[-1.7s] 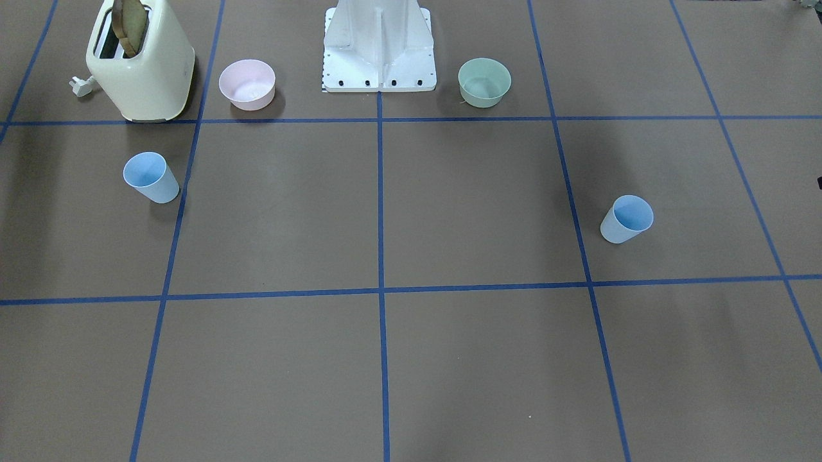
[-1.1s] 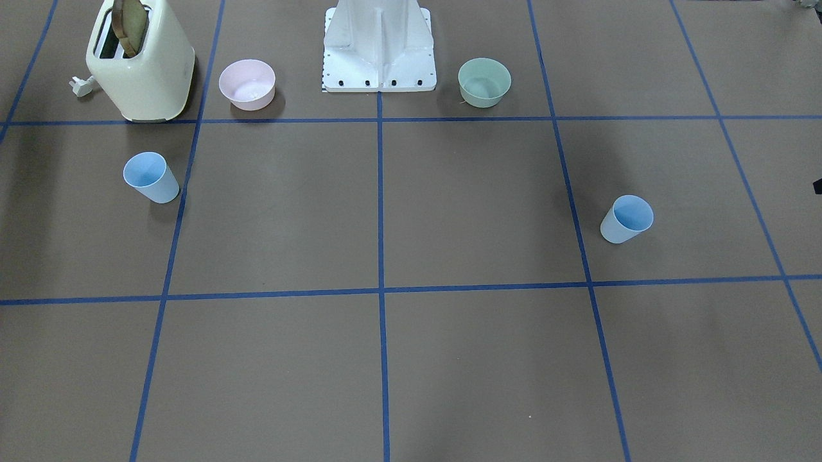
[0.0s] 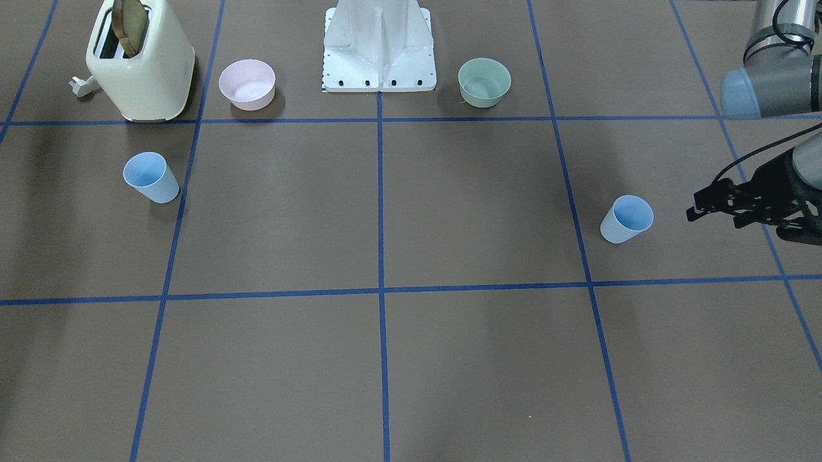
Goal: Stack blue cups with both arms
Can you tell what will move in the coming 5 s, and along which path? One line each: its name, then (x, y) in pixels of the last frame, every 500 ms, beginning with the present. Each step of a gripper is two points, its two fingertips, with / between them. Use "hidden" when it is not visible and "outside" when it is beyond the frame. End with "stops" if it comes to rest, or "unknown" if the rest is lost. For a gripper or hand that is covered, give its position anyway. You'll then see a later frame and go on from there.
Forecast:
light blue cup: (627, 219) (627, 219) (627, 219) (627, 219) (618, 218) (597, 217) (528, 216) (459, 214) (425, 212) (393, 209) (381, 209)
robot's left gripper: (735, 225)/(691, 217) (696, 225)/(654, 219) (674, 220)/(637, 214) (660, 215)/(632, 210) (639, 213)/(637, 213) (626, 217)/(625, 217) (551, 218)/(550, 218) (479, 207)/(478, 207) (427, 200)/(426, 200) (406, 199)/(405, 199) (401, 202)/(400, 202)
robot's right gripper: outside (21, 160)/outside (55, 159)/(10, 172) (66, 159)/(21, 173) (88, 157)/(45, 172) (104, 156)/(61, 172) (127, 161)/(85, 176) (133, 166)/(91, 180) (138, 170)/(100, 182) (148, 175)/(115, 186) (148, 177)/(127, 185)

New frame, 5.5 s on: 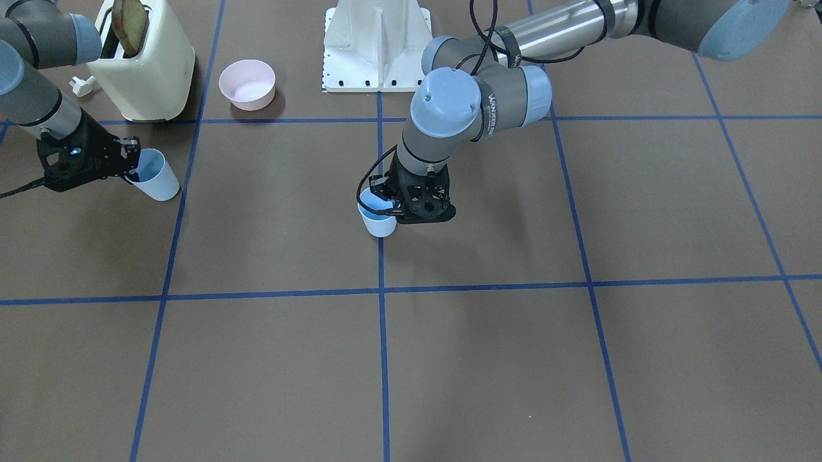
light blue cup: (152, 175) (153, 176) (200, 175) (254, 175) (307, 175) (331, 180) (355, 185) (378, 190) (381, 199) (381, 209) (381, 209)
robot's left gripper: (399, 203)/(398, 203) (412, 202)/(383, 203) (440, 201)/(408, 200) (506, 212)/(473, 208) (585, 221)/(552, 214) (637, 227)/(602, 218) (656, 226)/(619, 216) (662, 227)/(622, 216) (662, 227)/(622, 216) (663, 227)/(622, 216) (669, 228)/(629, 218)
robot's right gripper: (136, 181)/(134, 182) (134, 183)/(132, 184) (171, 190)/(169, 190) (225, 184)/(223, 184) (287, 184)/(286, 185) (336, 185)/(334, 185) (356, 193)/(354, 194) (362, 200)/(360, 200) (363, 201)/(361, 201) (364, 201)/(361, 202) (378, 199)/(344, 208)

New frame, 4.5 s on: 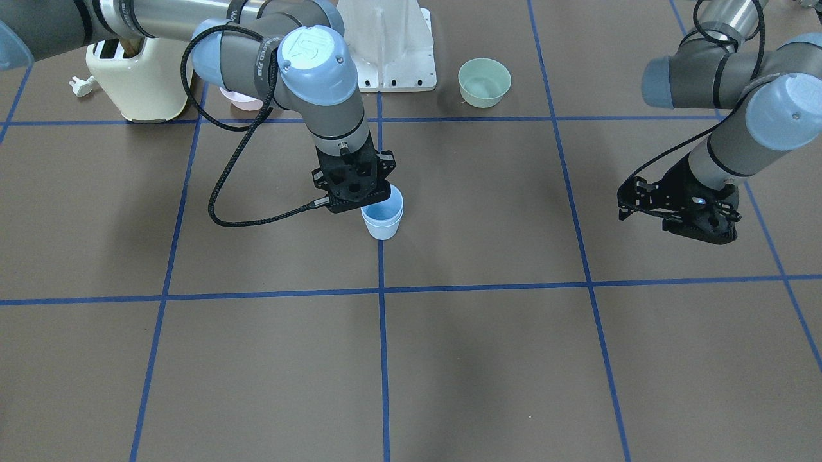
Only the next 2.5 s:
robot's left gripper: (663, 227)/(622, 216) (670, 228)/(630, 218) (722, 232)/(674, 223) (805, 234)/(752, 223) outside/(809, 212) outside
robot's right gripper: (364, 201)/(361, 202) (379, 199)/(342, 209) (305, 220)/(250, 231) (138, 276)/(69, 284) outside outside

